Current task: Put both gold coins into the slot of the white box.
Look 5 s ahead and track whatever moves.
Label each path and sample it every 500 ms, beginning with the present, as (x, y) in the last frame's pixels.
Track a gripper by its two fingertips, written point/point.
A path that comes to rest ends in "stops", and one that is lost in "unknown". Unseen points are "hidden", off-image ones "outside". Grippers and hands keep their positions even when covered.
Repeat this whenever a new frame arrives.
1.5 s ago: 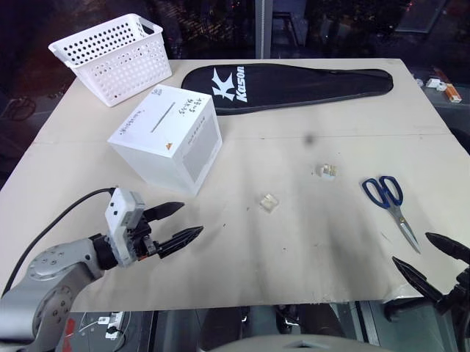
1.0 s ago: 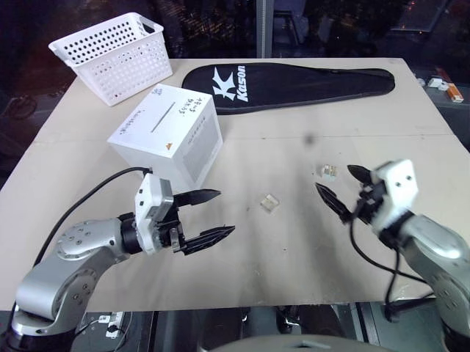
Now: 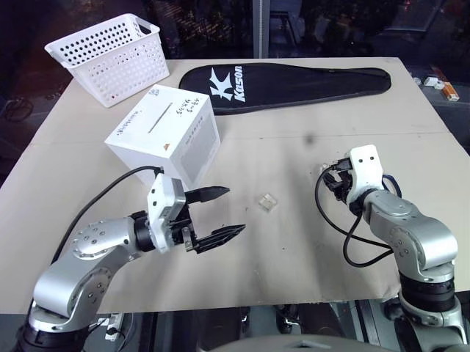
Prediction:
gold coin: (327, 169) hidden hidden hidden hidden hidden (324, 169) (323, 167) (311, 160) (274, 163) (269, 168)
left gripper: (230, 190)/(245, 226) (232, 186)/(248, 221) (234, 182)/(251, 217) (235, 181)/(252, 216) (235, 184)/(251, 219) (231, 179)/(248, 212) (231, 176)/(248, 209) (233, 174)/(250, 207) (244, 168)/(259, 195) (259, 160)/(266, 172) (264, 163)/(267, 171)
right gripper: (335, 167)/(323, 174) (334, 168)/(323, 174) (333, 168)/(323, 174) (333, 168)/(324, 174) (333, 168)/(325, 173) (332, 169)/(328, 171) (329, 169)/(326, 171) (327, 167)/(325, 169) (314, 162)/(312, 164) (279, 164)/(277, 167) (274, 168)/(272, 172)

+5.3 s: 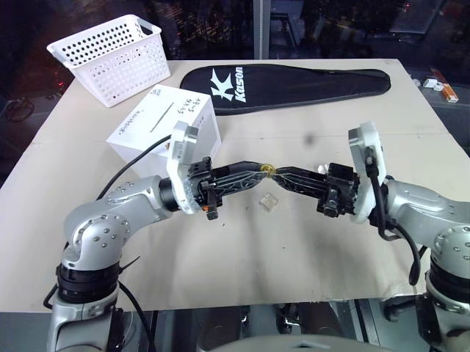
gold coin: (267, 171) (269, 172) (234, 136) (182, 109) (161, 105) (160, 112) hidden hidden hidden hidden hidden
gold coin: (269, 200) (269, 200) (269, 200) (269, 200) (269, 200) (269, 200) (269, 200) (269, 200) (269, 197) (270, 181) (261, 169)
left gripper: (265, 166)/(268, 173) (266, 170)/(267, 172) (231, 136)/(231, 138) (180, 108)/(181, 110) (160, 104)/(161, 106) (163, 105)/(168, 108) (184, 135)/(196, 151) (207, 196)/(220, 228) (209, 195)/(222, 227) (216, 190)/(228, 218) (238, 172)/(247, 189)
right gripper: (273, 171)/(271, 175) (275, 173)/(272, 177) (292, 150)/(276, 180) (304, 120)/(288, 161) (307, 115)/(292, 159) (304, 124)/(288, 166) (290, 154)/(276, 185) (269, 192)/(262, 203) (270, 193)/(267, 198) (272, 180)/(270, 183) (266, 166)/(263, 171)

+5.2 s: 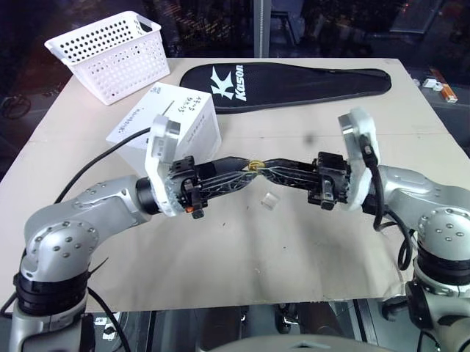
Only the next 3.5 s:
gold coin: (256, 166) (255, 163) (258, 156) (235, 131) (156, 85) hidden hidden hidden
left gripper: (250, 161)/(258, 173) (251, 163)/(258, 170) (254, 159)/(256, 163) (230, 134)/(231, 136) (159, 89)/(162, 92) (181, 96)/(193, 107) (203, 103)/(223, 122) (214, 132)/(240, 158)
right gripper: (261, 164)/(258, 169) (261, 159)/(258, 166) (265, 156)/(260, 167) (280, 145)/(269, 177) (327, 124)/(310, 166) (335, 135)/(316, 173) (343, 145)/(322, 180) (353, 167)/(331, 195)

